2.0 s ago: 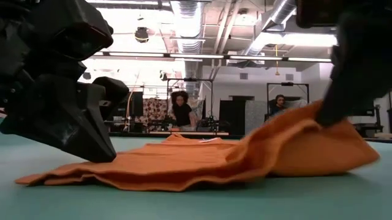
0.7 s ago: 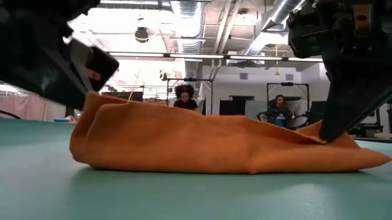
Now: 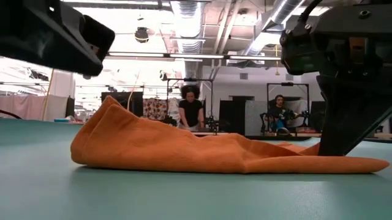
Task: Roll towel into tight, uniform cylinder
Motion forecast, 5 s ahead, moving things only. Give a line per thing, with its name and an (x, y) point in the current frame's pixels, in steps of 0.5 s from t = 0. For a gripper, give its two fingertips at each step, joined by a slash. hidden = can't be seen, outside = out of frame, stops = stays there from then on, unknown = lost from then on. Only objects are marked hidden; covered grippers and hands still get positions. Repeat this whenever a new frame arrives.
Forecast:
orange towel: (202, 148) (205, 150) (208, 152) (211, 153) (221, 156) stops
robot's left gripper: (95, 63)/(95, 63) (132, 91)/(132, 91) (131, 30)/(131, 30) (139, 127)/(139, 127) (119, 153)/(119, 153) (117, 155)/(117, 155) stops
robot's right gripper: (319, 165)/(319, 166) (318, 166)/(319, 166) (318, 166)/(319, 166) (319, 166)/(319, 166) (313, 160)/(314, 160) (326, 149)/(327, 150) (326, 60)/(317, 60) (300, 100)/(300, 100) (305, 131)/(304, 131) (317, 153)/(317, 153) (303, 114)/(302, 113)

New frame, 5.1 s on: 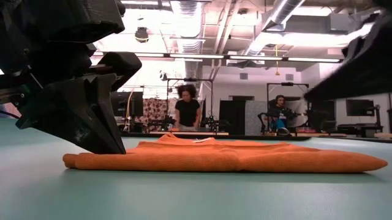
orange towel: (221, 156) (221, 156) (221, 156) (224, 155) (223, 155) (224, 155) (224, 155) (223, 156) (218, 148) (217, 134) (215, 136)
robot's left gripper: (115, 157)/(115, 157) (115, 157)/(115, 157) (120, 157)/(120, 157) (122, 161)/(122, 161) (118, 163)/(118, 163) (115, 152)/(115, 152) (147, 126)/(147, 126) (149, 160)/(149, 160) (140, 166)/(140, 166) (118, 175)/(118, 175) (106, 173)/(106, 173)
robot's right gripper: (304, 98)/(302, 98) (322, 131)/(293, 117) (340, 137)/(307, 128) (342, 167)/(309, 148) outside/(315, 200) (326, 211)/(323, 207) (343, 174)/(341, 174) (340, 140)/(340, 141) (325, 132)/(326, 133) (323, 115)/(325, 117) (318, 136)/(319, 137)

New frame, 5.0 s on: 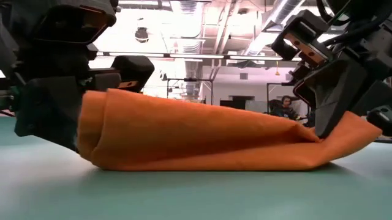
orange towel: (214, 136) (220, 139) (222, 141) (224, 142) (224, 142) (225, 142) (226, 142) (226, 143) (229, 146) stops
robot's left gripper: (106, 174)/(106, 174) (109, 69)/(109, 69) (92, 44)/(92, 44) (104, 129)/(104, 129) (148, 120)/(148, 120) (141, 100)/(141, 100) (145, 64)/(145, 64) (155, 104)/(155, 104) (146, 142)/(146, 142) (141, 148)/(141, 148) (138, 151)/(138, 151)
robot's right gripper: (319, 136)/(321, 137) (313, 140)/(315, 141) (313, 141)/(315, 142) (309, 145)/(310, 146) (307, 143)/(309, 145) (312, 143)/(313, 145) (312, 143)/(314, 145) (309, 143)/(310, 144) (299, 139)/(304, 144) (299, 134)/(313, 152) (289, 102)/(300, 119)

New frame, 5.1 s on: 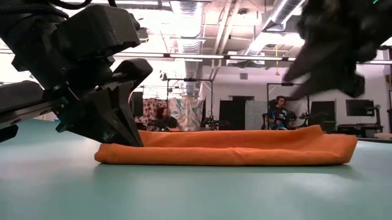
orange towel: (228, 147) (228, 147) (222, 148) (221, 150) (222, 151) (222, 152) (222, 152) (223, 152) (223, 152) (222, 151) (220, 146)
robot's left gripper: (138, 151)/(138, 151) (138, 151)/(138, 151) (132, 125)/(132, 125) (152, 113)/(152, 113) (141, 148)/(141, 148) (131, 160)/(131, 160) (132, 161)/(132, 161) (134, 163)/(134, 163) (131, 167)/(131, 167) (128, 169)/(128, 169) (125, 173)/(125, 173)
robot's right gripper: (285, 80)/(293, 98) (286, 110)/(286, 113) (293, 162)/(293, 163) (295, 166)/(295, 166) (285, 134)/(285, 135) (320, 109)/(297, 108) (322, 140)/(291, 124) (317, 188)/(292, 162) (312, 212)/(296, 186) (307, 196)/(305, 193) (304, 166)/(304, 167)

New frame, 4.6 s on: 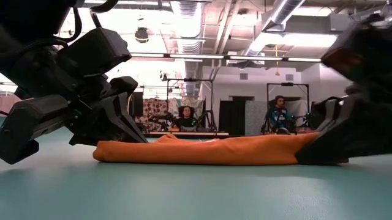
orange towel: (222, 150) (219, 144) (213, 138) (208, 137) (199, 133) (195, 131) (196, 132) (197, 136) (202, 142) (201, 143) (205, 143)
robot's left gripper: (128, 170)/(128, 170) (123, 175)/(123, 175) (115, 182)/(115, 182) (114, 182)/(114, 182) (90, 134)/(90, 134) (143, 52)/(143, 52) (154, 113)/(154, 113) (159, 109)/(159, 109) (139, 138)/(139, 138) (128, 152)/(128, 152) (122, 156)/(122, 156)
robot's right gripper: (306, 191)/(305, 190) (297, 153)/(298, 154) (287, 133)/(288, 135) (280, 141)/(282, 142) (278, 168)/(280, 170) (276, 170)/(278, 172) (277, 171)/(279, 172) (278, 171)/(279, 173) (278, 171)/(280, 173) (259, 152)/(264, 159) (263, 154)/(272, 165)

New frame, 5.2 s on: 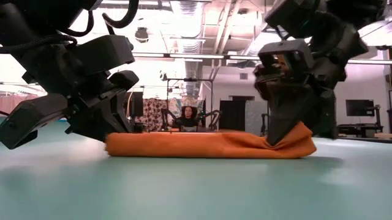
orange towel: (209, 144) (207, 144) (204, 144) (192, 144) (186, 144) (181, 144) (176, 144) (169, 145) (160, 145) stops
robot's left gripper: (120, 157)/(120, 157) (118, 159)/(118, 159) (116, 160)/(116, 160) (124, 119)/(124, 119) (167, 106)/(167, 106) (150, 140)/(150, 140) (148, 140)/(148, 140) (133, 147)/(133, 147) (122, 147)/(122, 147) stops
robot's right gripper: (273, 150)/(282, 160) (266, 96)/(272, 104) (257, 126)/(260, 127) (241, 159)/(243, 159) (238, 157)/(240, 157) (223, 126)/(225, 127) (209, 128)/(211, 127) (224, 150)/(226, 149) (229, 154)/(231, 152) (229, 86)/(230, 87) (227, 118)/(224, 114)

